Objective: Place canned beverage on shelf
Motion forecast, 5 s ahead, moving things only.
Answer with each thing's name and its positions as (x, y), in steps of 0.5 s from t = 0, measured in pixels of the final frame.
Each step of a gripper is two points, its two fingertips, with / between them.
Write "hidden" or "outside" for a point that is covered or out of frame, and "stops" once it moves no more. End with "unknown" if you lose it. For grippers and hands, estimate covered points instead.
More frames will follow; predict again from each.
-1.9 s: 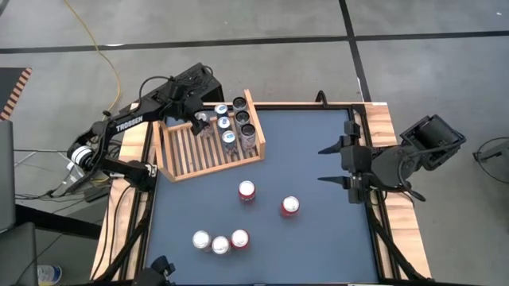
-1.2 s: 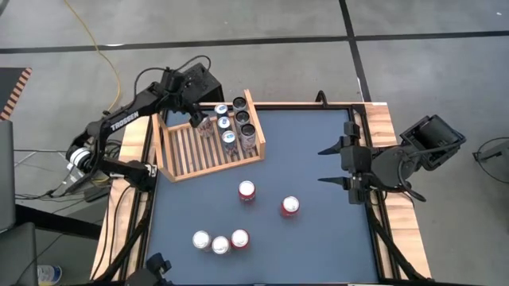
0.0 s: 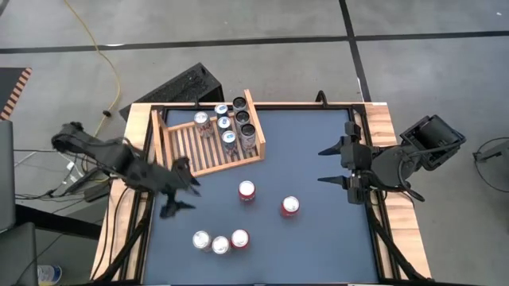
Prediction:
silver soda can: (203, 241) (203, 241) (203, 241) (203, 241) (203, 241) (201, 236) (201, 214) (208, 163) (205, 143) stops
robot's left gripper: (200, 184)/(196, 205) (202, 215)/(199, 237) (205, 229)/(202, 251) (202, 229)/(198, 250) (207, 230)/(203, 252) (208, 233)/(204, 251) (202, 209)/(202, 227) (204, 150)/(210, 165) (200, 126)/(207, 140) (199, 129)/(206, 141) (204, 131)/(210, 143)
robot's right gripper: (320, 177)/(320, 156) (318, 179)/(318, 157) (313, 187)/(312, 166) (311, 191)/(310, 169) stops

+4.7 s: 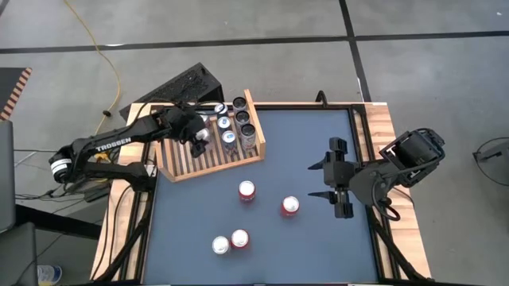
robot's left gripper: (202, 128)/(208, 141) (205, 129)/(211, 141) (205, 130)/(211, 141) (205, 130)/(211, 141) (205, 129)/(211, 142) (203, 128)/(209, 142) (201, 122)/(207, 137) (200, 115)/(207, 130) (196, 122)/(201, 140) (205, 174)/(203, 195) (215, 219)/(213, 242)

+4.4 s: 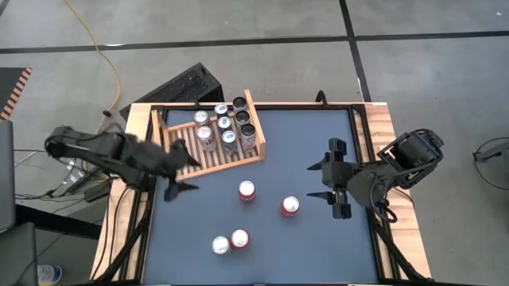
silver soda can: (221, 246) (221, 246) (221, 246) (221, 246) (222, 246) (222, 245) (220, 244) (218, 230) (214, 202) (211, 173) (209, 155)
robot's left gripper: (201, 165)/(199, 185) (211, 213)/(209, 235) (221, 234)/(218, 257) (224, 238)/(220, 261) (228, 235)/(223, 256) (226, 235)/(222, 256) (224, 237)/(221, 252) (221, 223)/(219, 238) (212, 174)/(213, 188) (205, 147)/(209, 159) (205, 141)/(210, 152)
robot's right gripper: (309, 192)/(309, 171) (309, 192)/(309, 171) (307, 195)/(307, 173) (302, 200)/(302, 179) stops

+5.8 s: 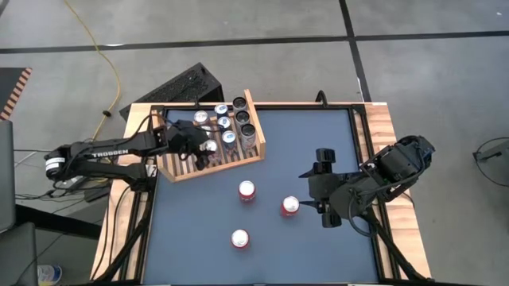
robot's left gripper: (210, 140)/(215, 150) (209, 142)/(214, 152) (208, 142)/(213, 155) (205, 140)/(211, 153) (203, 138)/(209, 151) (204, 135)/(210, 148) (186, 141)/(193, 154) (189, 143)/(197, 156) (196, 141)/(204, 154) (191, 146)/(199, 159) (221, 173)/(222, 190)

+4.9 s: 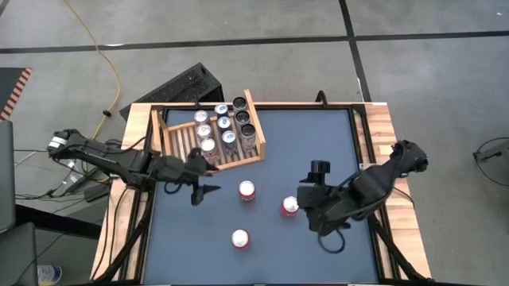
robot's left gripper: (219, 168)/(221, 185) (221, 188)/(218, 207) (225, 189)/(224, 208) (231, 191)/(228, 212) (233, 180)/(231, 200) (240, 171)/(238, 190) (249, 174)/(247, 191) (251, 179)/(249, 195) stops
robot's right gripper: (299, 201)/(301, 182) (285, 222)/(283, 204) (265, 205)/(264, 187) (261, 216)/(256, 197) (309, 180)/(308, 161) (310, 186)/(311, 170) stops

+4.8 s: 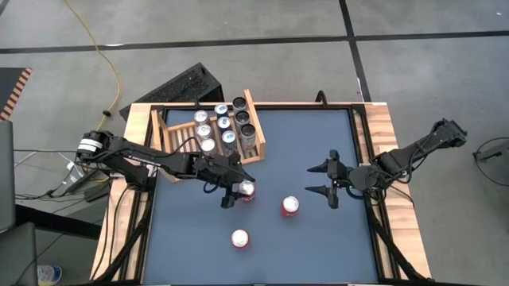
red soda can: (247, 191) (247, 191) (247, 191) (247, 191) (247, 193) (247, 193) (247, 192) (241, 190) (223, 192) (214, 203) (216, 211)
robot's left gripper: (252, 178)/(251, 195) (251, 170)/(250, 190) (245, 167)/(247, 187) (251, 177)/(248, 196) (249, 178)/(247, 198) (250, 183)/(249, 201) (251, 184)/(251, 199) (249, 182)/(250, 197) (226, 177)/(227, 193) (215, 196)/(214, 212) (222, 203)/(220, 219)

